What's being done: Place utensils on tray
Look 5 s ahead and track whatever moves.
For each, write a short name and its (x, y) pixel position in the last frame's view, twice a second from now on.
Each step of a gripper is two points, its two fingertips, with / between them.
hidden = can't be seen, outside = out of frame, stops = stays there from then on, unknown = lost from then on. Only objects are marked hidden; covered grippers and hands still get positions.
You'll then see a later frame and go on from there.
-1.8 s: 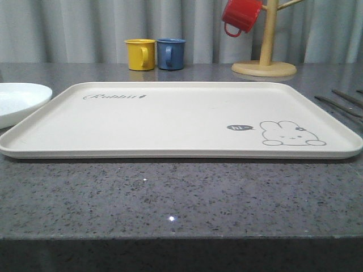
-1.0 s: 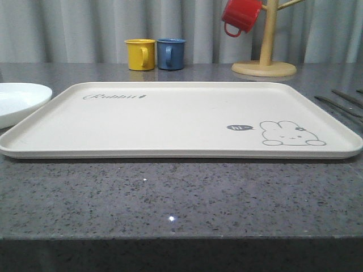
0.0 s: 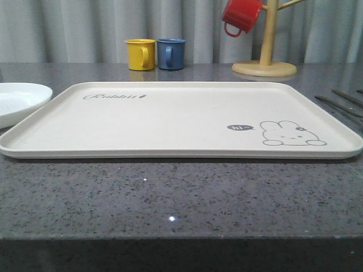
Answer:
white plate: (17, 104) (17, 104) (17, 104) (17, 104) (17, 104) (18, 102) (23, 82) (63, 75) (94, 80) (106, 110) (108, 116)
robot's left gripper: outside outside outside outside outside outside outside outside outside/(0, 6) (21, 54)/(22, 54) (14, 55)/(36, 48)

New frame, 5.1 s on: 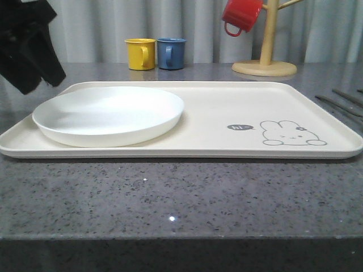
metal fork: (342, 108) (342, 108) (342, 108) (342, 108) (342, 108) (342, 108) (341, 108) (338, 102) (326, 80) (279, 97) (232, 113)
robot's left gripper: (7, 44)/(30, 38) outside outside outside outside stops
robot's right gripper: outside outside outside outside outside outside (340, 91)/outside (345, 105)/(350, 105) (333, 64)/(338, 65) (233, 85)/(238, 85) (211, 98)/(216, 98)

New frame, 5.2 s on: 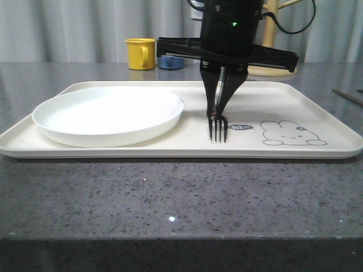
pair of metal chopsticks: (351, 99) (351, 99) (351, 99) (351, 99) (342, 98) (300, 94) (270, 97) (257, 110) (251, 116) stops
robot's right gripper: (211, 99)/(215, 100) (204, 90)/(224, 92) (310, 51)/(333, 48) outside outside (353, 91)/outside (259, 77)/(270, 80) (249, 89)/(259, 93) (246, 95)/(265, 102) (362, 25)/outside outside

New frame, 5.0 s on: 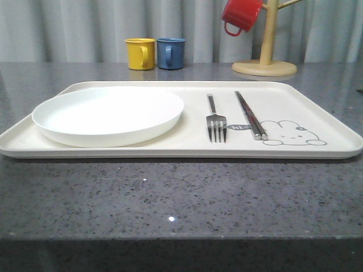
metal spoon: (360, 91) (360, 91) (360, 88) (358, 77) (332, 61) (301, 102) (295, 118) stops
robot's right gripper: outside outside outside outside (346, 40)/(351, 40) (286, 91)/(291, 93) (276, 85)/(293, 91) outside outside outside outside

